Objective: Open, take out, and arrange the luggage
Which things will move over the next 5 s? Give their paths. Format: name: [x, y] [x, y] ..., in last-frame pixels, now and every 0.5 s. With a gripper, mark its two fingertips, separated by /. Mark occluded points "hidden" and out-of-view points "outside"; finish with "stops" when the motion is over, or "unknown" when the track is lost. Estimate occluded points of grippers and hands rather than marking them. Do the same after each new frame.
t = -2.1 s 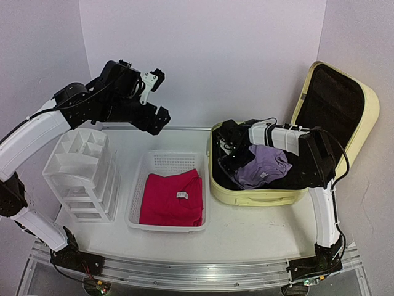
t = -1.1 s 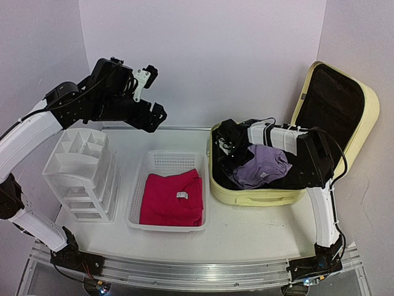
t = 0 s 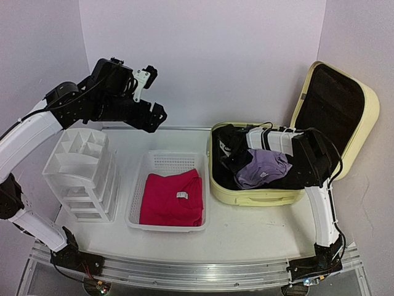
purple shirt: [260, 166] [262, 164] [265, 162] [251, 159] [236, 156] [210, 165] [192, 178] [185, 192] [180, 198] [181, 197] [183, 195]
robot's left gripper: [139, 107]/[165, 117] [139, 107]/[165, 118] [140, 108]/[166, 118] [136, 121]/[160, 128] [123, 131]/[145, 133] [116, 138]/[136, 138] [114, 139]/[135, 139] [114, 138]/[135, 139] [113, 140]/[133, 140] [118, 153]/[140, 151] [138, 174]/[158, 165]
robot's right gripper: [235, 171]/[243, 164] [242, 164]/[246, 162] [248, 157]/[250, 157] [243, 148]/[244, 149] [227, 136]/[227, 137] [182, 148]/[183, 148] [172, 190]/[172, 189] [168, 206]/[168, 205] [170, 214]/[169, 213] [175, 216]/[174, 214] [176, 211]/[176, 209]

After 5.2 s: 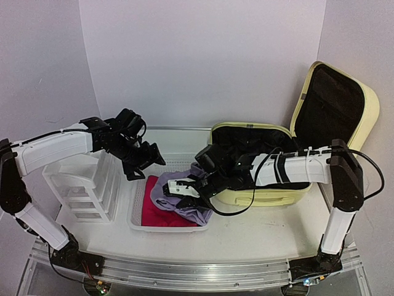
purple shirt: [184, 194] [185, 192] [183, 192] [181, 191] [180, 190] [176, 191] [172, 194] [168, 198] stops
robot's left gripper: [144, 176]/[164, 164] [148, 189]/[163, 173] [161, 192]/[170, 181] [163, 183]/[164, 182] [157, 173]/[159, 172] [149, 176]/[154, 173] [132, 172]/[150, 162] [126, 166]/[143, 159] [148, 186]/[156, 186] [150, 191]/[154, 191] [152, 213]/[155, 213]
robot's right gripper: [177, 206]/[176, 204] [177, 200]/[177, 198] [177, 199]/[176, 197] [176, 199]/[176, 197] [171, 198]/[170, 196] [169, 202]/[169, 200] [166, 210]/[166, 209] [163, 220]/[165, 207] [170, 209]/[179, 193] [161, 217]/[170, 203] [153, 210]/[163, 197]

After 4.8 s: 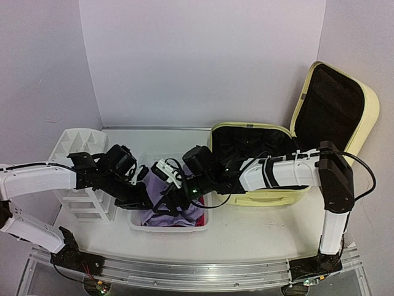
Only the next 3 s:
robot's left gripper: [149, 207]/[152, 207] [149, 220]/[152, 220] [148, 219]/[151, 219] [144, 218]/[148, 217] [139, 181]/[147, 181] [101, 120]/[117, 121] [27, 82]/[39, 79]
robot's right gripper: [154, 211]/[164, 197] [164, 209]/[174, 196] [175, 201]/[178, 199] [184, 230]/[187, 227] [182, 207]/[196, 194] [215, 150]/[239, 138] [293, 85]/[319, 80]

